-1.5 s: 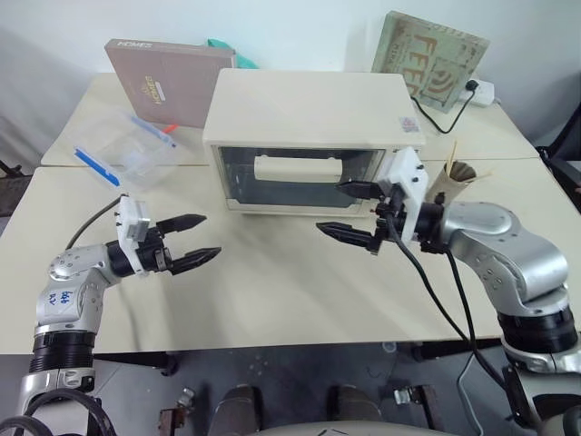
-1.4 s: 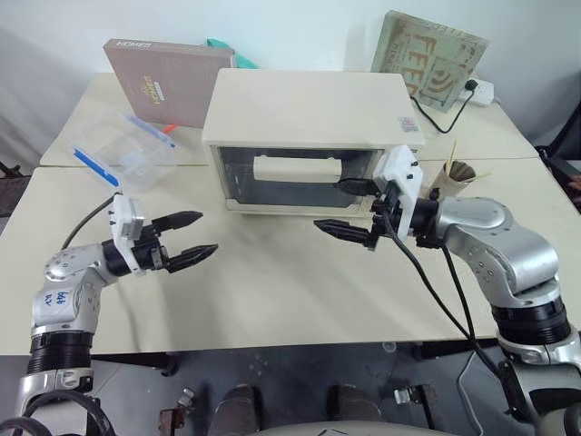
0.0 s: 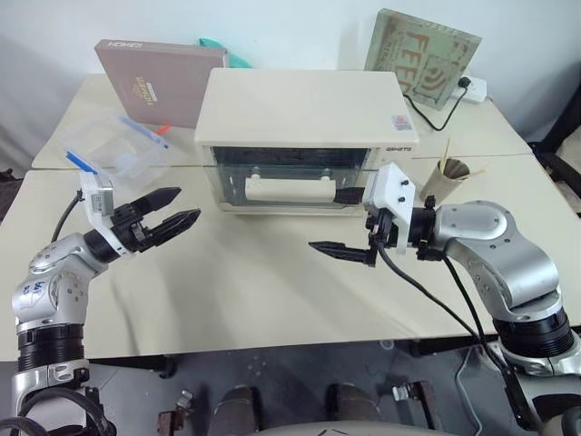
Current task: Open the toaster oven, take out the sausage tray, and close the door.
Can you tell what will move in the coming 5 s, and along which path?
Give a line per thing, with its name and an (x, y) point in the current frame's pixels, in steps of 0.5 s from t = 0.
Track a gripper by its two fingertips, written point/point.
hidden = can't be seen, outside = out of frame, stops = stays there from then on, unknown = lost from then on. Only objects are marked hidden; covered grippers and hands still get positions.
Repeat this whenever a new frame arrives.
cream toaster oven: (304, 140) (302, 140) (304, 140) (313, 139) (318, 139) (319, 139) (312, 140) (301, 139) (294, 139) stops
glass oven door with cream handle: (290, 188) (289, 195) (291, 200) (298, 209) (300, 217) (299, 238) (292, 248) (285, 247) (280, 247) stops
ribbed metal baking tray: (290, 139) (287, 139) (290, 139) (299, 138) (303, 138) (304, 138) (298, 139) (288, 138) (281, 139) stops
left gripper: (182, 189)/(201, 211) (188, 184)/(199, 196) (199, 179)/(202, 183) (224, 183)/(226, 187) (238, 196)/(239, 200) (246, 225)/(247, 228) (247, 236)/(248, 239) (230, 220)/(231, 223) (208, 213)/(211, 216) (201, 215)/(206, 221) (196, 208)/(207, 221)
right gripper: (323, 194)/(308, 243) (320, 205)/(301, 254) (321, 213)/(301, 262) (332, 234)/(319, 280) (364, 255)/(358, 301) (395, 243)/(390, 292) (326, 187)/(315, 232) (293, 158)/(285, 190) (285, 154)/(279, 181) (284, 158)/(278, 181) (287, 159)/(282, 178)

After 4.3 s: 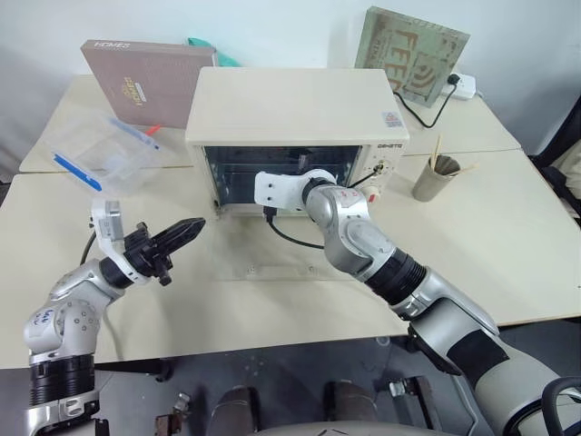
ribbed metal baking tray: (281, 139) (282, 140) (282, 141) (282, 144) (282, 144) (283, 145) (283, 148) (279, 150) (279, 154) (280, 158) (283, 160)
left gripper: (202, 218)/(206, 222) (198, 211)/(207, 221) (193, 204)/(208, 221) stops
right gripper: (283, 158)/(277, 183) (286, 159)/(280, 180) (289, 160)/(284, 177) (289, 161)/(286, 172) (290, 162)/(288, 169) (290, 163)/(288, 170) (291, 165)/(289, 171) (287, 166)/(286, 172) (288, 173)/(287, 179) (290, 177)/(289, 183) (293, 179)/(292, 184)

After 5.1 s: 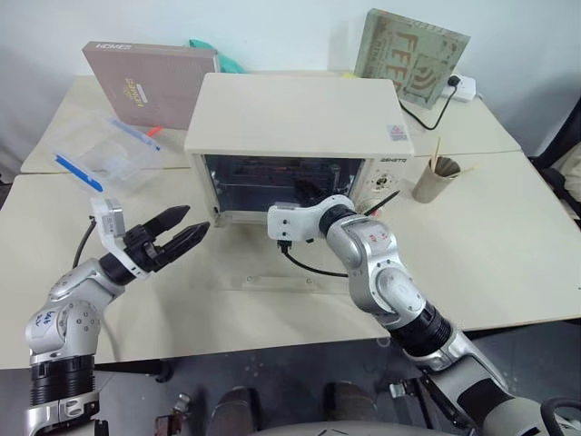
ribbed metal baking tray: (283, 160) (287, 165) (288, 167) (289, 172) (288, 177) (287, 175) (287, 173) (288, 173) (289, 173) (291, 174) (291, 177)
left gripper: (191, 206)/(210, 223) (191, 206)/(210, 222) (195, 203)/(214, 220) (196, 203)/(215, 219) (200, 198)/(217, 214) (201, 202)/(218, 217) stops
right gripper: (293, 179)/(292, 184) (302, 187)/(301, 193) (306, 189)/(306, 195) (309, 198)/(309, 205) (317, 211)/(318, 219) (314, 206)/(314, 227) (310, 195)/(307, 230) (307, 188)/(304, 215) (304, 180)/(301, 199) (305, 183)/(303, 193) (306, 187)/(304, 193)

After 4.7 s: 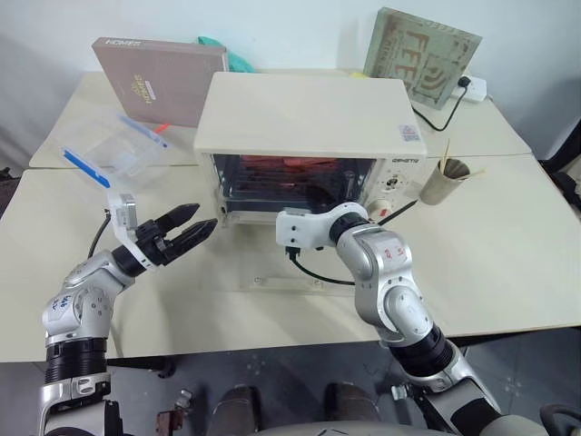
ribbed metal baking tray: (291, 175) (291, 178) (290, 180) (292, 185) (293, 190) (291, 190) (291, 190) (293, 192) (294, 195) stops
red sausage: (270, 157) (269, 159) (269, 162) (269, 166) (269, 170) (267, 170) (268, 170) (271, 171) stops
red sausage: (311, 160) (311, 162) (311, 163) (313, 168) (314, 172) (313, 173) (312, 172) (315, 173) stops
left gripper: (200, 204)/(218, 220) (200, 203)/(218, 218) (200, 201)/(218, 216) (200, 203)/(217, 218) (201, 202)/(217, 216) (204, 199)/(218, 212) (207, 200)/(221, 211) (206, 199)/(219, 210) stops
right gripper: (306, 185)/(304, 192) (306, 188)/(305, 194) (306, 191)/(305, 197) (308, 198)/(308, 204) (309, 204)/(308, 209) (307, 205)/(307, 210) (306, 204)/(306, 209) (309, 205)/(309, 211) (312, 208)/(311, 214) stops

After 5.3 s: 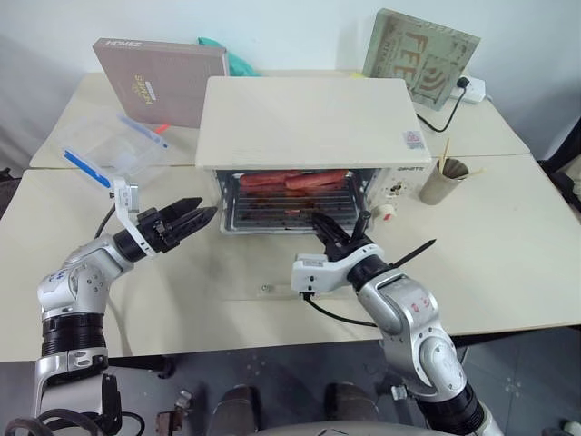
ribbed metal baking tray: (295, 199) (291, 191) (292, 199) (294, 200) (296, 201) (298, 203) (300, 210) (302, 204) (303, 225) (304, 234) (303, 234)
red sausage: (270, 177) (268, 170) (267, 175) (269, 177) (271, 179) (271, 183) (272, 188) (269, 173) (267, 194) (267, 203) (265, 204)
red sausage: (316, 179) (313, 171) (313, 176) (316, 178) (318, 179) (318, 182) (320, 187) (336, 195) (340, 221) (344, 230) (342, 229)
left gripper: (202, 199)/(217, 208) (200, 196)/(214, 205) (200, 197)/(215, 206) (198, 197)/(214, 205) (196, 196)/(212, 204) (195, 195)/(212, 204) (195, 193)/(212, 203) (191, 202)/(204, 207) (204, 229)/(203, 238) (218, 239)/(213, 252) (238, 232)/(232, 245)
right gripper: (312, 213)/(311, 218) (308, 204)/(308, 210) (308, 212)/(308, 217) (311, 213)/(311, 218) (313, 214)/(313, 220) (316, 213)/(316, 218) (319, 220)/(319, 225) (322, 215)/(322, 222) (324, 233)/(324, 239) (326, 239)/(326, 245) (325, 239)/(325, 244)

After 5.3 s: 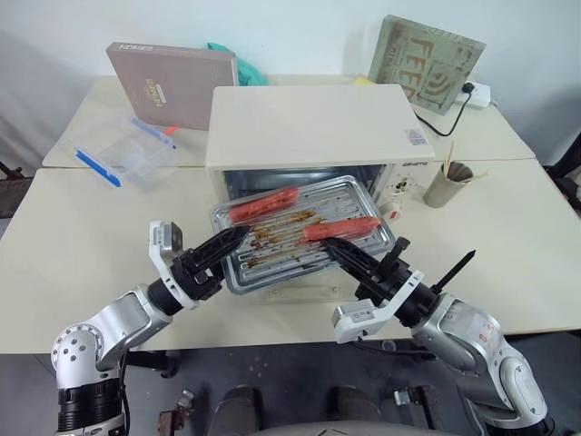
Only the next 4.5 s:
ribbed metal baking tray: (302, 234) (303, 241) (303, 248) (301, 257) (286, 259) (256, 266) (220, 280) (185, 294) (142, 292) (115, 250)
red sausage: (264, 204) (267, 214) (271, 232) (275, 250) (262, 253) (231, 260) (196, 276) (161, 291) (123, 294) (109, 259)
red sausage: (341, 228) (341, 234) (340, 243) (337, 267) (322, 275) (291, 275) (256, 280) (221, 285) (200, 287) (172, 237)
left gripper: (251, 227)/(244, 241) (254, 240)/(250, 248) (258, 257)/(256, 262) (258, 267)/(255, 272) (243, 267)/(240, 272) (213, 276)/(210, 281) (179, 294)/(177, 299) (145, 312)/(143, 318) (109, 317)/(109, 322) (96, 278)/(98, 282)
right gripper: (324, 238)/(324, 243) (325, 244)/(324, 250) (324, 248)/(323, 267) (323, 243)/(321, 286) (329, 238)/(324, 285) (347, 238)/(340, 284) (370, 244)/(363, 288) (393, 249)/(386, 293) (392, 265)/(389, 283) (367, 271)/(369, 274)

